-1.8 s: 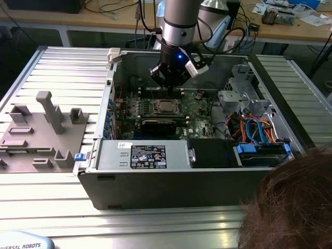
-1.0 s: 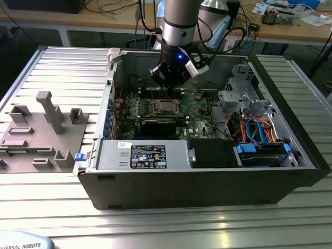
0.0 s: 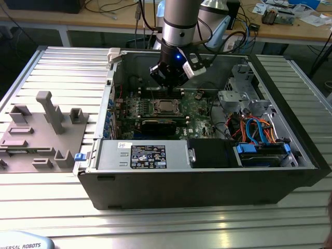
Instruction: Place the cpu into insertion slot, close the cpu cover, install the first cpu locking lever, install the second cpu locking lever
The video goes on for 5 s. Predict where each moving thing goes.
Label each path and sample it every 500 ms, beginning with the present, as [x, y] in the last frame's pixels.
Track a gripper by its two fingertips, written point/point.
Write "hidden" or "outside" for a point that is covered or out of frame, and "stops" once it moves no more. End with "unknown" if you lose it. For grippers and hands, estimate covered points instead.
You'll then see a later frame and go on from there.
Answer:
gripper: [169, 95]/[169, 95] [169, 95]/[169, 95] [169, 95]/[169, 95] [169, 94]/[169, 94] [169, 93]/[169, 93] [169, 92]/[169, 92] [170, 90]/[169, 90] [168, 90]/[167, 90] [166, 90]/[166, 90] stops

